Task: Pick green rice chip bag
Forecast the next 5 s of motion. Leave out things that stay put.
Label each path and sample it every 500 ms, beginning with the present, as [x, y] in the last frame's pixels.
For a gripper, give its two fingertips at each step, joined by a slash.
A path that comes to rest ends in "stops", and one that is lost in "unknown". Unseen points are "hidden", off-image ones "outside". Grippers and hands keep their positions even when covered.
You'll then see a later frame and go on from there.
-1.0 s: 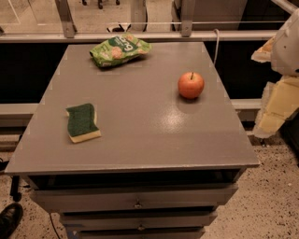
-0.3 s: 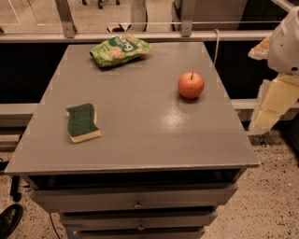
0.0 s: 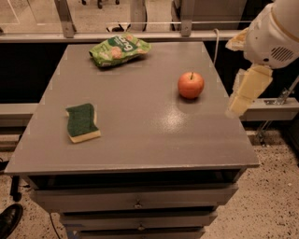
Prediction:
green rice chip bag: [120, 50] [120, 50] [120, 50] [120, 50] [120, 50] [120, 50] [119, 51] [117, 52] [115, 52] [118, 47] [127, 28]
robot gripper: [231, 115]/[227, 46] [183, 86]/[183, 27] [151, 71]/[152, 16] [127, 65]/[130, 13] [115, 66]/[122, 19] [111, 69]/[120, 28] [110, 69]/[117, 36] [110, 66]/[113, 42] [109, 63]/[109, 48] [113, 56]/[111, 42] [124, 38]/[122, 23]

